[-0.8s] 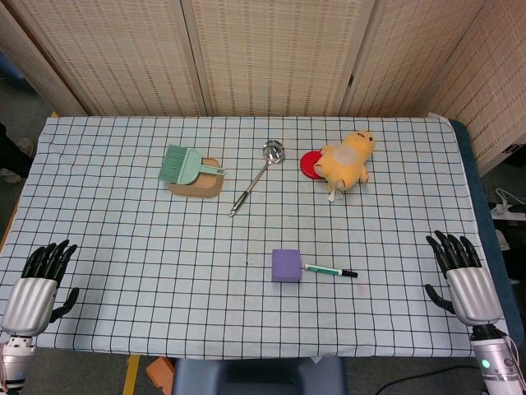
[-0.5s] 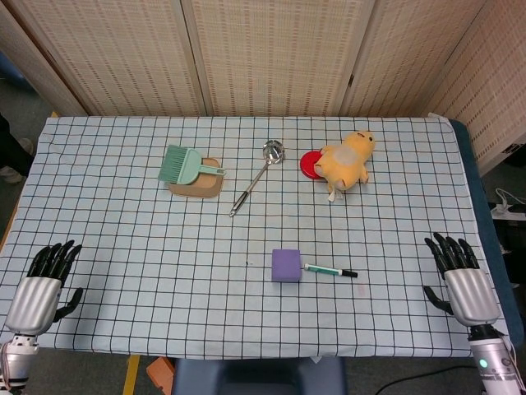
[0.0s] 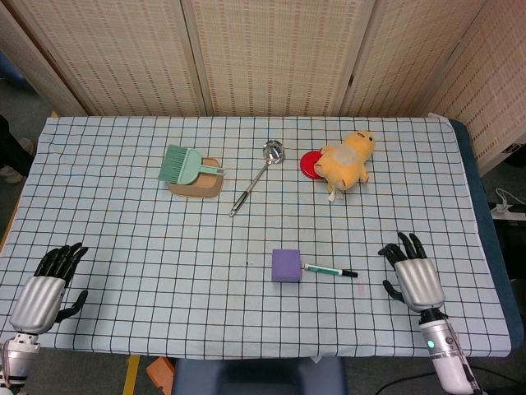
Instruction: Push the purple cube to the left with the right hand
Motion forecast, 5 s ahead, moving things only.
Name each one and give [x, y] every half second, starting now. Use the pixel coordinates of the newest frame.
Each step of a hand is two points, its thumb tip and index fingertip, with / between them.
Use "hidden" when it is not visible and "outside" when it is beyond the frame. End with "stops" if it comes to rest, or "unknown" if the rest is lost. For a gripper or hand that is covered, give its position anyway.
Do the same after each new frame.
purple cube: [286, 266] [286, 266] [286, 266] [286, 266] [286, 266] [286, 266] [286, 266] [272, 266] [246, 267] [215, 271] [192, 275]
green marker with black cap: [330, 271] [330, 271] [330, 271] [330, 272] [332, 276] [336, 275] [336, 270] [317, 266] [287, 265] [256, 268] [234, 270]
left robot hand: [85, 291]/[87, 248] [85, 294]/[87, 249] [82, 293]/[83, 248] [83, 293]/[84, 248] [81, 292]/[81, 247] [79, 291]/[80, 246] [79, 290]/[79, 246] [78, 289]/[79, 245] [77, 289]/[77, 244] [74, 288]/[73, 243] [72, 287]/[70, 242]
right robot hand: [385, 281]/[379, 253] [339, 274]/[334, 255] [322, 274]/[317, 256] [321, 275]/[317, 259] [320, 277]/[317, 262] [325, 277]/[321, 261] [326, 273]/[321, 256] [306, 271]/[301, 253] [276, 270]/[271, 253] [244, 275]/[238, 257] [221, 277]/[215, 258]

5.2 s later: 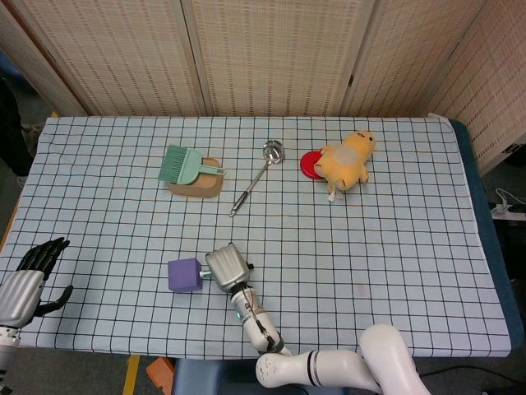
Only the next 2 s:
green marker with black cap: [227, 270] [236, 263] [312, 259] [325, 270] [325, 270]
right robot hand: [214, 277]/[208, 258] [221, 269]/[216, 251] [299, 265]/[294, 246] [316, 275]/[300, 239] [347, 272]/[339, 230]

